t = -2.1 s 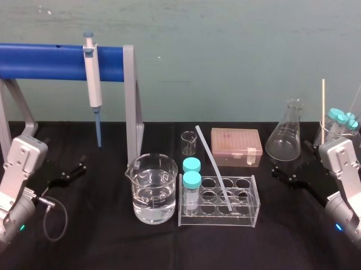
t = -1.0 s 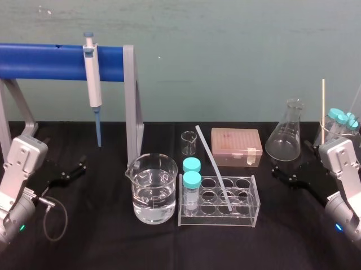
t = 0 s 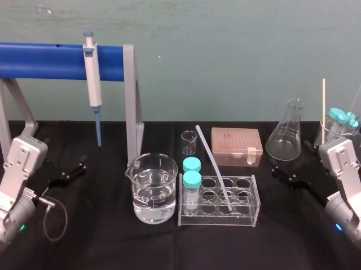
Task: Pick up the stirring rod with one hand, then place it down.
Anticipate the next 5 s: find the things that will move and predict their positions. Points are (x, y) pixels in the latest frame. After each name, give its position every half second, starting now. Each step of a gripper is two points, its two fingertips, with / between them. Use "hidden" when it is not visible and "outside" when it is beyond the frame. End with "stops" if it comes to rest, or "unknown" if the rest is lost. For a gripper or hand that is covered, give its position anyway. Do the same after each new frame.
translucent white stirring rod: (215, 168) (215, 168) (215, 168) (215, 168) (215, 168) (215, 168) (215, 168) (217, 167) (221, 152) (237, 119) (249, 85)
robot's right gripper: (271, 160)/(302, 144) (261, 134)/(289, 121) (213, 126)/(236, 112) (185, 141)/(207, 125) (186, 148)/(207, 133) (186, 147)/(206, 134) (191, 144)/(202, 137) (197, 141)/(199, 140) (203, 126)/(205, 124) (229, 87)/(231, 85) (245, 49)/(247, 48)

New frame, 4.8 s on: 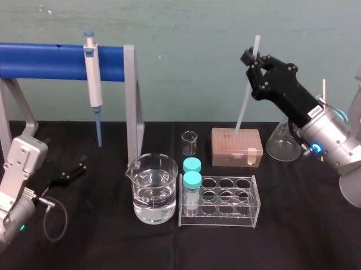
translucent white stirring rod: (249, 85) (248, 86) (248, 87) (247, 88) (247, 89) (246, 90) (246, 91) (245, 92) (240, 105) (232, 126) (230, 134)
robot's right gripper: (243, 53)/(245, 52) (244, 52)/(246, 51) (241, 55)/(244, 54) (240, 56)/(242, 55) (240, 58)/(242, 56) (238, 60)/(241, 58) (238, 60)/(240, 58) (237, 61)/(240, 60) (232, 70)/(234, 69) (219, 102)/(222, 101) (218, 109)/(221, 108)

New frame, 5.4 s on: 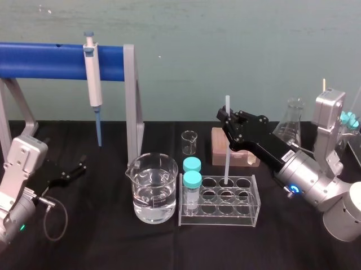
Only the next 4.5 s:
translucent white stirring rod: (228, 140) (226, 148) (223, 156) (223, 158) (222, 159) (219, 164) (218, 165) stops
robot's right gripper: (217, 112)/(220, 110) (214, 120)/(216, 118) (212, 129)/(214, 128) (212, 130)/(214, 129) (212, 130)/(214, 129) (206, 131)/(217, 125) (200, 134)/(223, 122) (234, 120)/(264, 110) (260, 141)/(292, 136) (261, 139)/(292, 134)

